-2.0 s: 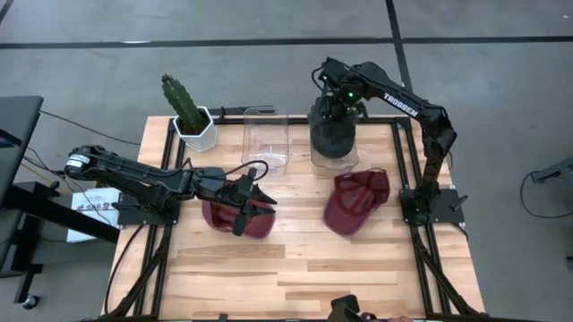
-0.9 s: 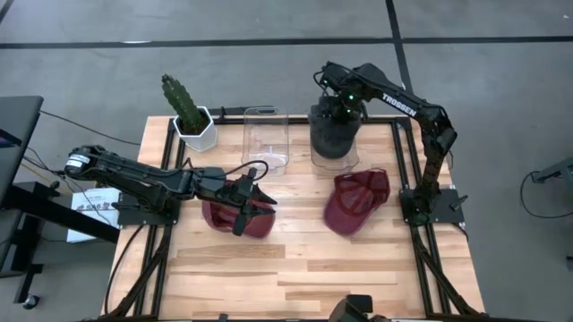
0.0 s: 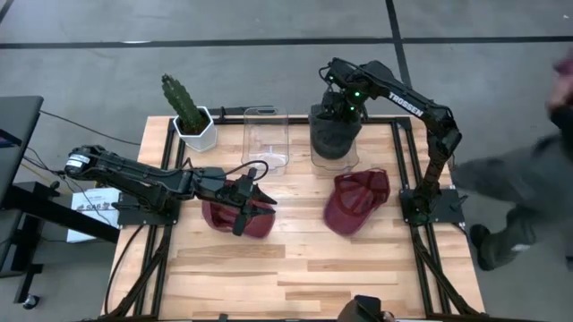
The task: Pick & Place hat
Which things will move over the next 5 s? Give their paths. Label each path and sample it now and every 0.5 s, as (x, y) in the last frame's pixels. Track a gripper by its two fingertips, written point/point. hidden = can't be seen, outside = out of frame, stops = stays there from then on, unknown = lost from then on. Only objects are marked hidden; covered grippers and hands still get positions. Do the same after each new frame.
robot's left gripper: (276, 205)/(275, 211) (271, 220)/(269, 226) (266, 228)/(264, 234) (269, 220)/(268, 227) (270, 220)/(268, 226) (270, 220)/(268, 226) (268, 224)/(266, 231) stops
robot's right gripper: (335, 131)/(336, 119) (349, 128)/(351, 116) (354, 182)/(354, 171) (346, 229)/(347, 221) (355, 246)/(355, 240) (368, 235)/(369, 230) (366, 237)/(366, 232) (365, 227)/(366, 222) stops

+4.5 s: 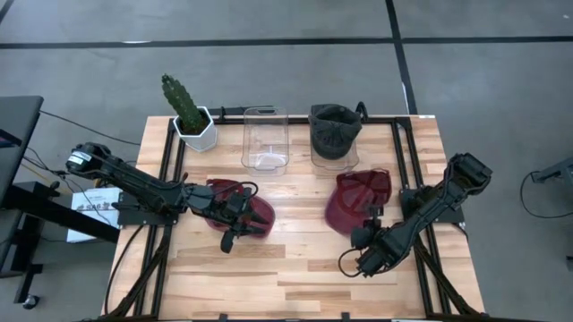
maroon baseball cap: (357, 199) (357, 199) (357, 199) (357, 198) (359, 198) (361, 198) (360, 201) (335, 218) (310, 241) (308, 242) (304, 242)
robot's left gripper: (268, 225)/(266, 232) (268, 225)/(266, 232) (268, 225)/(266, 232) (268, 225)/(266, 232) (268, 225)/(266, 232) (268, 225)/(266, 232) (268, 225)/(266, 232) (265, 235)/(262, 241) (272, 240)/(269, 246) (274, 242)/(271, 249) (275, 238)/(273, 244)
robot's right gripper: (365, 231)/(365, 226) (364, 230)/(364, 225) (365, 230)/(364, 226) (368, 224)/(368, 220) (366, 222)/(366, 217) (364, 224)/(364, 220) (356, 226)/(356, 226) (330, 244)/(331, 244) (316, 266)/(316, 266) (314, 262)/(314, 262) (309, 260)/(309, 260)

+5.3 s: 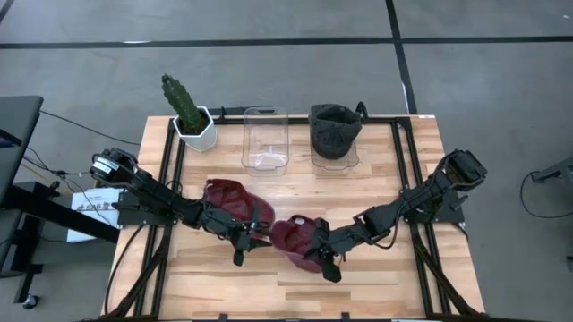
maroon baseball cap: (300, 242) (297, 248) (297, 249) (298, 249) (304, 247) (305, 221) (302, 213) (299, 218) (302, 220) (306, 222) (308, 222)
robot's left gripper: (275, 239)/(273, 245) (274, 241)/(273, 245) (270, 252)/(270, 253) (271, 252)/(271, 253) (272, 249)/(272, 249) (271, 226)/(271, 226) (267, 224)/(267, 224) (267, 233)/(267, 233) stops
robot's right gripper: (304, 259)/(304, 259) (300, 260)/(300, 260) (302, 265)/(301, 263) (306, 266)/(304, 258) (324, 231)/(325, 222) (345, 194)/(345, 194) (336, 200)/(336, 200) (336, 179)/(336, 179) (301, 205)/(301, 205) (313, 244)/(313, 244) (333, 210)/(333, 210)

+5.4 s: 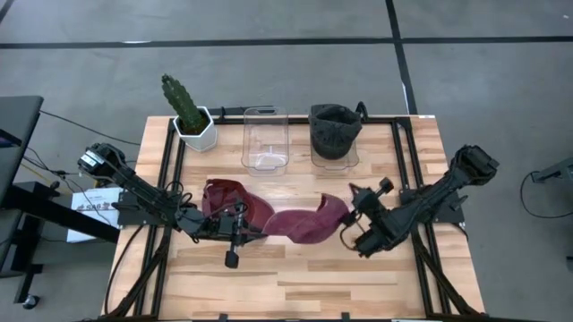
maroon baseball cap: (309, 222) (305, 227) (304, 233) (305, 236) (305, 236) (305, 234) (305, 230) stops
robot's right gripper: (350, 184)/(350, 184) (355, 175)/(355, 175) (308, 199)/(308, 199) (304, 215)/(304, 215) (320, 171)/(320, 171) (350, 165)/(350, 165) (354, 193)/(354, 193) (352, 213)/(352, 213) (334, 209)/(334, 209) (331, 189)/(331, 189) (334, 203)/(334, 203)

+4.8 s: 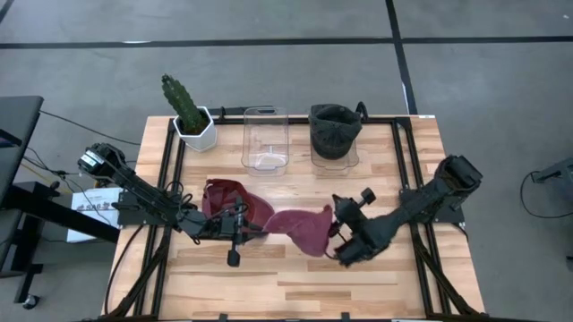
maroon baseball cap: (303, 229) (304, 228) (301, 218) (297, 207) (294, 212) (247, 229) (193, 256) (224, 268) (250, 273) (271, 276) (273, 268)
robot's left gripper: (268, 232)/(268, 233) (268, 232)/(268, 232) (267, 229)/(267, 230) (245, 223)/(245, 223) (242, 225)/(242, 225) (211, 192)/(211, 192) (138, 230)/(138, 230) (182, 251)/(181, 252) (199, 258)/(198, 259) (216, 251)/(216, 252) (220, 246)/(220, 247)
robot's right gripper: (333, 195)/(333, 195) (342, 208)/(342, 208) (346, 228)/(346, 228) (343, 232)/(343, 232) (308, 268)/(308, 268) (286, 232)/(286, 232) (289, 232)/(289, 232) (275, 254)/(275, 253) (277, 258)/(275, 242) (281, 260)/(280, 245) (277, 246)/(277, 245)

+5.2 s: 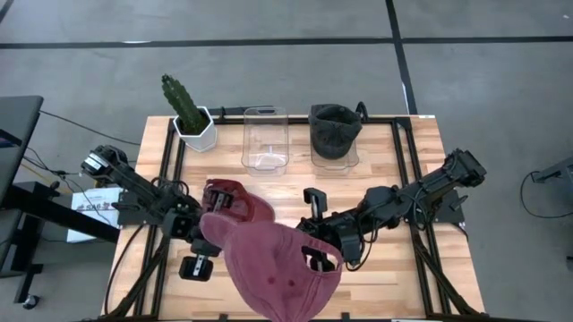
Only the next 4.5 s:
maroon baseball cap: (274, 265) (269, 250) (296, 239) (287, 246) (293, 270) (295, 276) (292, 272) (294, 274) (292, 272) (286, 259)
robot's left gripper: (223, 246)/(223, 248) (247, 229)/(243, 239) (248, 215)/(244, 224) (259, 223)/(254, 231) (257, 225)/(252, 233) (252, 231)/(245, 240) (268, 219)/(260, 231) (264, 232)/(255, 244) (263, 233)/(253, 245) (265, 226)/(258, 237)
robot's right gripper: (277, 249)/(277, 248) (279, 245)/(279, 244) (313, 239)/(313, 239) (314, 244)/(313, 244) (326, 265)/(326, 265) (322, 259)/(322, 259) (322, 259)/(322, 259) (323, 260)/(323, 260) (323, 259)/(323, 258) (318, 248)/(318, 248)

